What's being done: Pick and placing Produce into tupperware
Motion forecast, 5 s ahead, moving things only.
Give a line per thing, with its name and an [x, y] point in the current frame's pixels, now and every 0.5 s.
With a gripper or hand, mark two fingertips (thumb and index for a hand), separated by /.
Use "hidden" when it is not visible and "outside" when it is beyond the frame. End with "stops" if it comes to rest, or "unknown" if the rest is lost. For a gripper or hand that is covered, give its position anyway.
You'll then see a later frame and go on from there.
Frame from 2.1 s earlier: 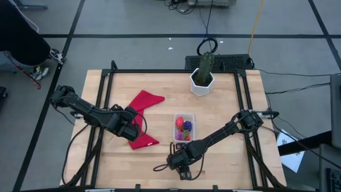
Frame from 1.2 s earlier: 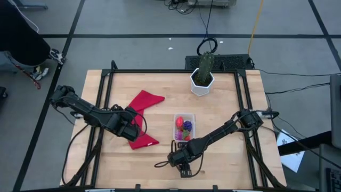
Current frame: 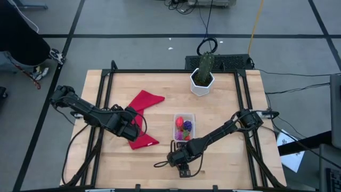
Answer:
robot's right gripper: [179, 167]/[178, 160] [178, 166]/[178, 160] [178, 166]/[178, 161] [179, 166]/[178, 162] [179, 167]/[179, 162] [179, 169]/[179, 164] [181, 160]/[180, 155] [178, 143]/[177, 138] [182, 138]/[181, 133] [185, 134]/[184, 129] [185, 134]/[184, 129]

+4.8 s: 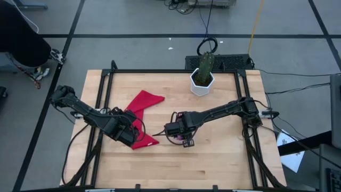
robot's left gripper: [127, 115]/[136, 126] [127, 115]/[136, 126] [127, 115]/[136, 126] [129, 115]/[139, 126] [134, 140]/[137, 156] [142, 130]/[148, 144] [141, 121]/[145, 135] [148, 114]/[150, 127] [147, 106]/[149, 119] [139, 108]/[138, 121] [139, 106]/[139, 119]
robot's right gripper: [185, 133]/[184, 129] [184, 134]/[183, 128] [183, 128]/[183, 121] [201, 138]/[201, 130] [210, 159]/[209, 150] [215, 159]/[212, 150] [221, 139]/[218, 130] [219, 133]/[216, 125] [226, 130]/[221, 123] [233, 129]/[227, 122] [235, 130]/[230, 123]

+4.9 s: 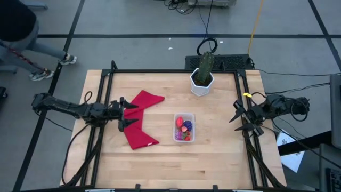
person's hand: outside outside [30, 53]/[35, 59] [11, 90]/[17, 95] outside outside outside outside outside outside outside
robot's left gripper: [139, 107]/[139, 120] [140, 102]/[140, 114] [140, 102]/[140, 114] [139, 100]/[140, 112] [136, 98]/[136, 110] [133, 97]/[132, 109] [132, 95]/[132, 106] [132, 94]/[132, 103] stops
robot's right gripper: [235, 130]/[230, 123] [235, 125]/[231, 117] [235, 125]/[231, 118] [231, 130]/[226, 123] [235, 127]/[231, 120] [237, 127]/[232, 119] [222, 124]/[220, 117] [216, 128]/[214, 121] stops

